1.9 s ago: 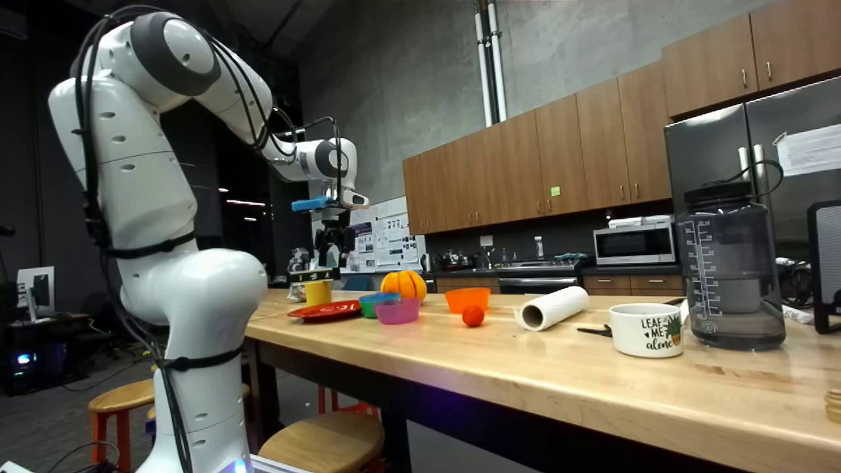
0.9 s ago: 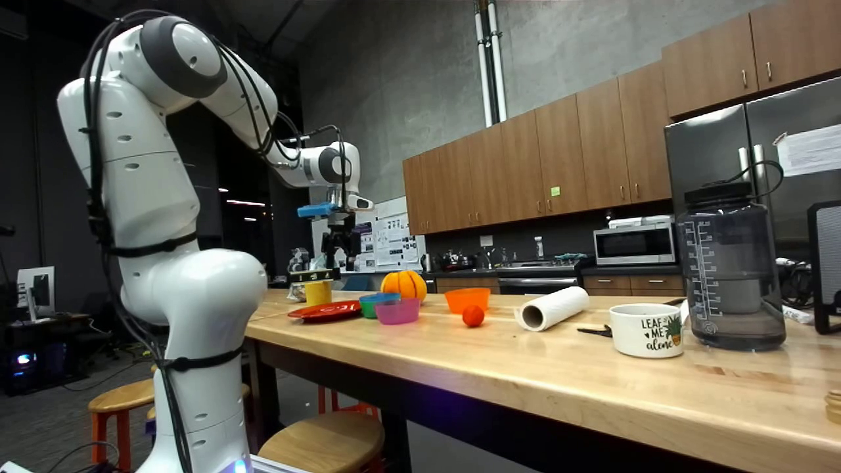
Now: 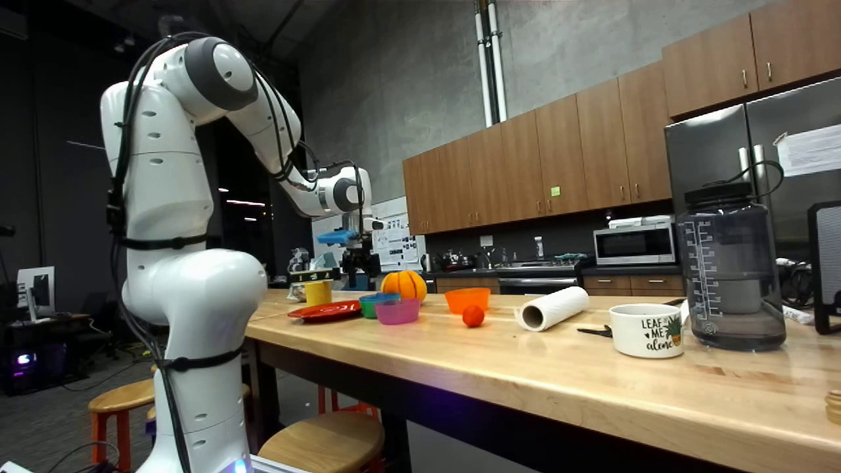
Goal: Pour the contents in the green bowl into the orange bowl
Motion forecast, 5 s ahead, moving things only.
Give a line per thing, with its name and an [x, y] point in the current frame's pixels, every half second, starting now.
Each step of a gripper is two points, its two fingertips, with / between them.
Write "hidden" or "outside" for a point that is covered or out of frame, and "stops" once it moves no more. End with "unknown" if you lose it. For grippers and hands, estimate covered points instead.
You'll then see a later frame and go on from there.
green bowl: [380, 306] [380, 306] [380, 306] [380, 306] [380, 306] [382, 306] [386, 306] [385, 304] [379, 295] [390, 281] [409, 265]
gripper: [372, 290]/[354, 287] [378, 291]/[360, 289] [397, 282]/[379, 281] [405, 281]/[380, 281] [412, 289]/[386, 290] [419, 297]/[392, 298] [418, 303]/[403, 303] [405, 302]/[403, 302] [396, 292]/[394, 292] [403, 278]/[402, 278] [424, 263]/[423, 263]

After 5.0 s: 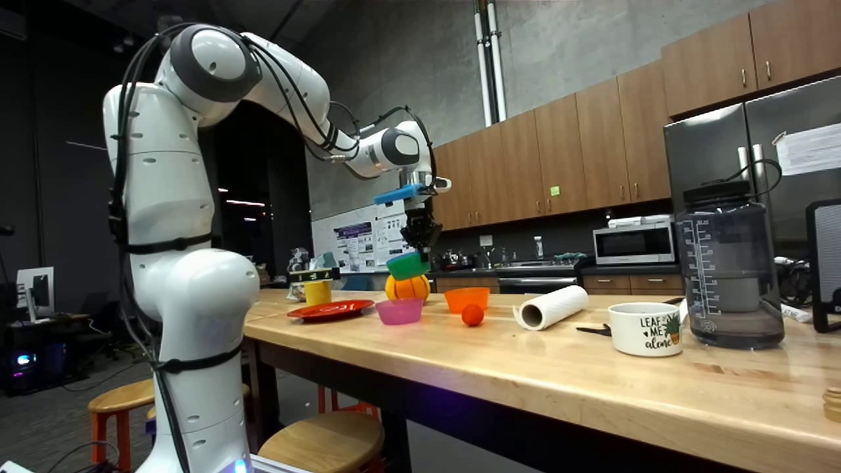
green bowl: [409, 265] [422, 258] [438, 260] [456, 261] [471, 258] [477, 254] [477, 251] [477, 252] [477, 257] [477, 261] [478, 264]
gripper: [424, 263]/[423, 263] [437, 253]/[436, 254] [451, 256]/[450, 256] [469, 254]/[468, 255] [484, 249]/[482, 250] [487, 240]/[486, 242] [484, 233]/[484, 235] [482, 234]/[481, 236] [481, 239]/[480, 241] stops

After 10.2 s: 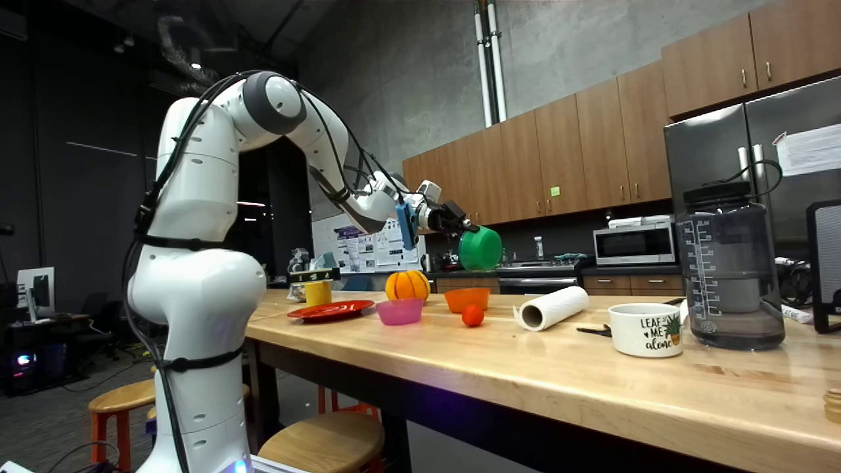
green bowl: [480, 248] [480, 247] [478, 243] [474, 241] [474, 236] [472, 233] [469, 229] [467, 224] [467, 221] [465, 223] [462, 228]
gripper: [478, 229]/[479, 231] [478, 227]/[478, 229] [475, 223]/[476, 225] [472, 221]/[472, 223] [470, 216]/[471, 218] [467, 212]/[468, 214] [464, 208]/[465, 210] [462, 204]/[462, 206] stops

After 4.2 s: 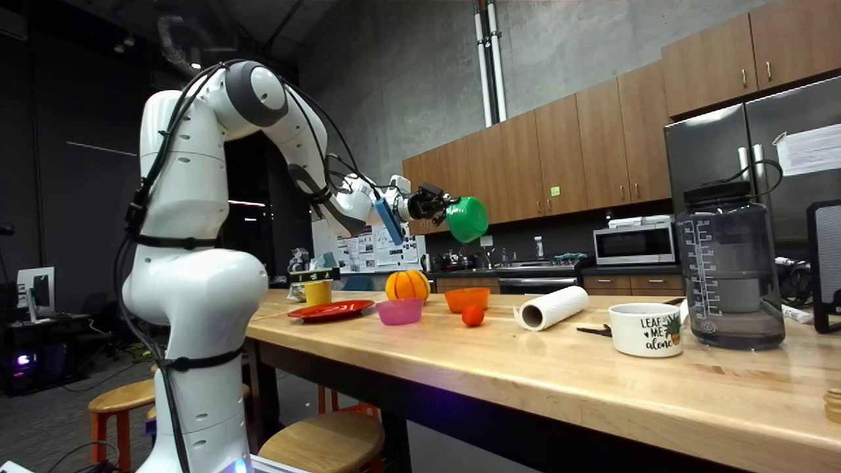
green bowl: [467, 219] [464, 225] [461, 230] [444, 244] [424, 259] [411, 274] [404, 285] [402, 293] [401, 300] stops
gripper: [460, 199]/[461, 201] [460, 194]/[461, 196] [456, 209]/[457, 211] [445, 226]/[445, 227] [430, 249]/[429, 250] [418, 270]/[417, 270] [413, 283]/[412, 283] [409, 293]/[408, 293] [411, 295]/[409, 295] [415, 291]/[407, 291] [415, 277]/[396, 276]

